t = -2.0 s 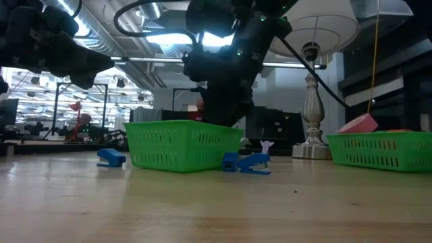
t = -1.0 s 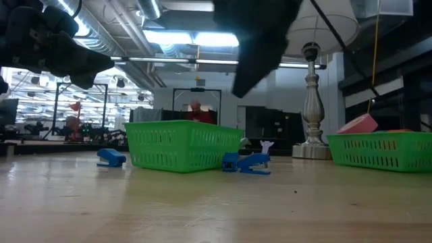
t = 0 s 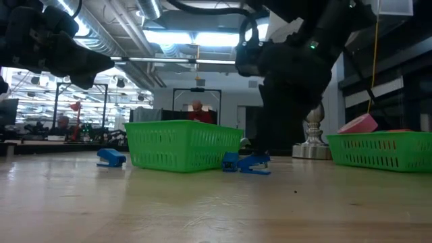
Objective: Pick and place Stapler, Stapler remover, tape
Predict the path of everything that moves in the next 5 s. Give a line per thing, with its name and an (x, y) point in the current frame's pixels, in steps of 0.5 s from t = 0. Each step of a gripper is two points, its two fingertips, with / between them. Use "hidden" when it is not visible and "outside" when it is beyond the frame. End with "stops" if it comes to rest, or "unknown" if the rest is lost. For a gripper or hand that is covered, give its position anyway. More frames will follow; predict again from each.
small blue stapler: (254, 163) (252, 164) (255, 148) (242, 98) hidden hidden hidden hidden hidden hidden hidden
robot's right gripper: (254, 154)/(258, 154) (254, 170)/(256, 168) (257, 157)/(256, 156) (257, 101)/(254, 102) (189, 85)/(192, 88) (183, 116)/(189, 119) (192, 143)/(198, 145) (195, 145)/(204, 147) (191, 126)/(200, 127) (238, 107)/(242, 107) (256, 133)/(254, 135)

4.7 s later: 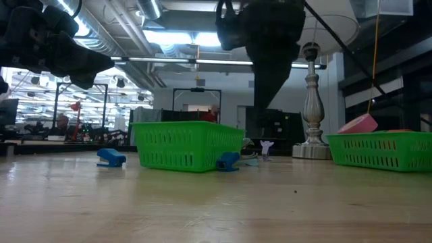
green plastic basket: (188, 146) (187, 146) (182, 146) (176, 145) stops
small blue stapler: (228, 161) (228, 161) (228, 162) (229, 162) (232, 151) (237, 138) (205, 117) (174, 96) hidden hidden hidden
robot's right gripper: (259, 109)/(260, 112) (243, 141)/(240, 142) (226, 146)/(216, 144) (238, 158)/(222, 155) (236, 171)/(222, 167) (243, 145)/(235, 144) (214, 92)/(208, 97) (164, 83)/(165, 88) (166, 119)/(171, 122) (175, 138)/(180, 140) (176, 139)/(182, 140)

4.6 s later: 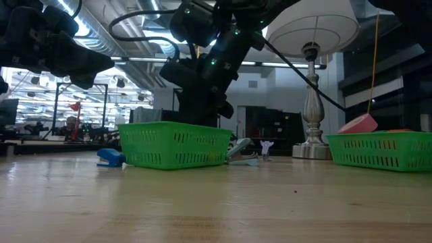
robot's right gripper: (177, 139)/(182, 140) (176, 139)/(182, 140) (166, 127)/(172, 129) (138, 98)/(142, 100) (137, 111)/(137, 111) (173, 141)/(173, 141) (192, 138)/(193, 137) (215, 123)/(215, 122) (215, 123)/(218, 122) (216, 143)/(224, 142) (216, 152)/(225, 152)

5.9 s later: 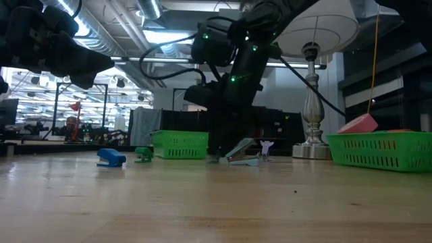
small dark green stapler: (213, 157) (212, 157) (212, 157) (212, 157) (212, 157) (212, 157) (215, 157) (219, 157) (224, 157) stops
pale blue stapler: (242, 153) (244, 154) (244, 154) (244, 154) (244, 154) (242, 152) (234, 153) (224, 156) (214, 158) (210, 159) (210, 159)
robot's right gripper: (211, 155)/(221, 156) (211, 164)/(220, 164) (218, 141)/(212, 138) (208, 137)/(194, 128) (220, 155)/(203, 144) (213, 157)/(202, 149) (206, 163)/(201, 159) (194, 142)/(193, 141) (210, 142)/(214, 141) (215, 156)/(220, 154) (221, 160)/(225, 158)

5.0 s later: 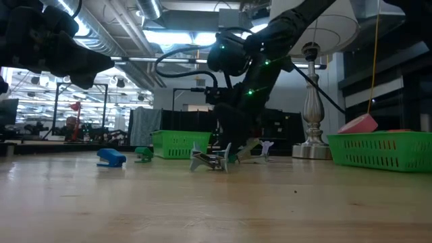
small dark green stapler: (227, 157) (214, 144) (200, 131) (192, 124) hidden hidden hidden hidden hidden hidden hidden
robot's right gripper: (221, 160)/(225, 158) (199, 141)/(202, 141) (180, 111)/(182, 112) (183, 126)/(187, 126) (179, 126)/(188, 126) (160, 113)/(169, 112) (151, 96)/(151, 94) (150, 110)/(140, 102) (150, 147)/(136, 136) (151, 156)/(137, 144) (145, 159)/(140, 154)

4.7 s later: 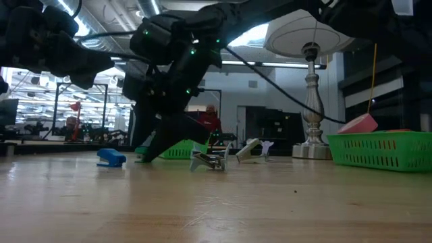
small green stapler: (144, 155) (144, 155) (138, 124) (148, 101) (164, 106) (173, 111) (178, 113) hidden hidden hidden hidden
robot's right gripper: (147, 161)/(135, 149) (144, 158)/(141, 155) (135, 126)/(134, 125) (145, 101)/(146, 101) (161, 106)/(163, 106) (174, 113)/(176, 112) (176, 122)/(178, 121) (172, 126)/(176, 125) (170, 125)/(178, 124) (171, 114)/(177, 116) (168, 93)/(172, 98)

